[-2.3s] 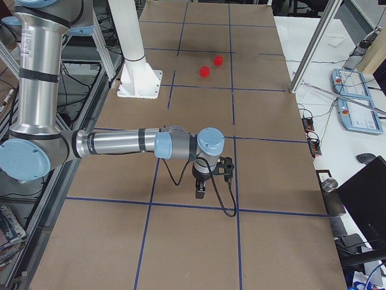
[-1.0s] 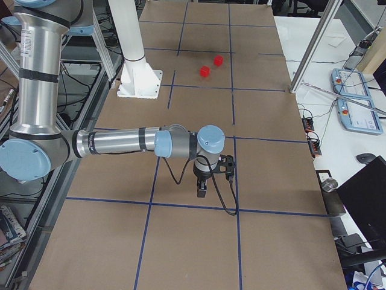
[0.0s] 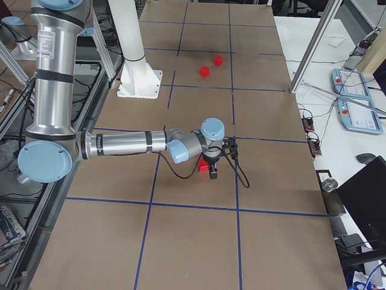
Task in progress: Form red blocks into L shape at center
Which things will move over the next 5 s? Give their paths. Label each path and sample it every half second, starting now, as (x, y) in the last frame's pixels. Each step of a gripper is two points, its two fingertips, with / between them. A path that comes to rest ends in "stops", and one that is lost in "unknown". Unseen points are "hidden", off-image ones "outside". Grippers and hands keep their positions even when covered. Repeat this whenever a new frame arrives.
red block: (203, 166) (203, 166) (203, 166) (205, 161) (207, 154) (207, 124) (201, 92) (198, 83) stops
robot's right gripper: (208, 161)/(212, 178) (204, 153)/(207, 169) (201, 156)/(205, 171) (200, 159)/(203, 173) (204, 149)/(207, 158) (205, 115)/(206, 123) (199, 86)/(198, 93) (197, 76)/(196, 82) (197, 78)/(196, 83) (197, 80)/(196, 85) (196, 81)/(195, 86)

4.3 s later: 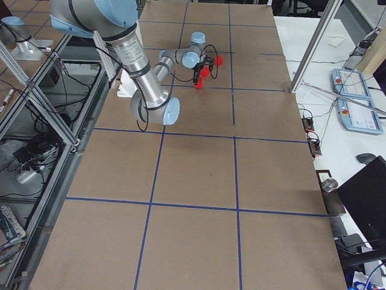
robot's left gripper: outside outside outside outside (212, 5)/(209, 8) (211, 27)/(205, 30) (209, 45)/(202, 49) (210, 56)/(203, 60) (209, 63)/(202, 68) (207, 66)/(201, 72) (206, 69)/(202, 73)
robot's right gripper: (197, 79)/(196, 85) (196, 81)/(195, 86) (197, 78)/(195, 86) (197, 73)/(196, 83) (198, 73)/(197, 84) (200, 78)/(198, 90) (200, 82)/(198, 94) stops

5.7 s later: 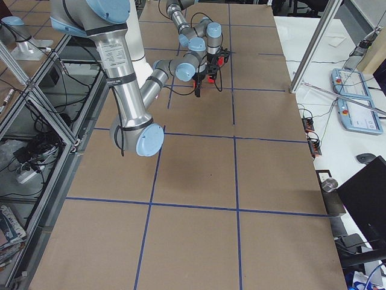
red block: (212, 78) (209, 80) (206, 82) stops
robot's left gripper: (212, 74)/(211, 79) (205, 80)/(205, 85) (203, 81)/(203, 86) (203, 81)/(203, 86) (203, 81)/(203, 86) (205, 77)/(205, 85) (215, 63)/(213, 70) (222, 54)/(217, 60) (222, 54)/(218, 60) (222, 56)/(217, 63) (220, 60)/(217, 64)
robot's right gripper: (200, 85)/(198, 96) (200, 87)/(198, 99) (199, 92)/(197, 104) stops

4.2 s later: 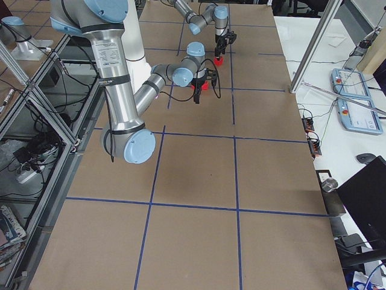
red block: (218, 60) (218, 60) (218, 60) (214, 63) (209, 65) (204, 68) hidden hidden hidden hidden hidden
robot's left gripper: (222, 55)/(217, 61) (221, 57)/(217, 63) (220, 59)/(218, 63) (217, 55)/(217, 59) (209, 60)/(213, 63) (201, 67)/(207, 69) (199, 72)/(206, 72) (199, 73)/(207, 74) (200, 75)/(207, 75) (200, 78)/(208, 77) (199, 78)/(206, 78)

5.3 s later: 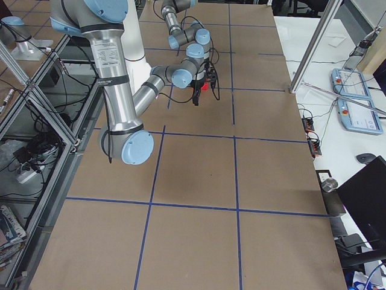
robot's left gripper: (199, 79)/(206, 79) (196, 78)/(209, 77) (199, 73)/(211, 73) (203, 56)/(215, 57) (212, 39)/(223, 43) (218, 19)/(224, 25) (219, 1)/(222, 8) outside outside stops
robot's right gripper: (199, 93)/(197, 105) (199, 93)/(196, 105) (199, 93)/(196, 104) (202, 94)/(199, 107) (208, 106)/(207, 120) (213, 124)/(215, 140) (209, 143)/(212, 161) (201, 157)/(204, 176) (194, 168)/(197, 188) (191, 170)/(194, 190) (189, 171)/(192, 191)

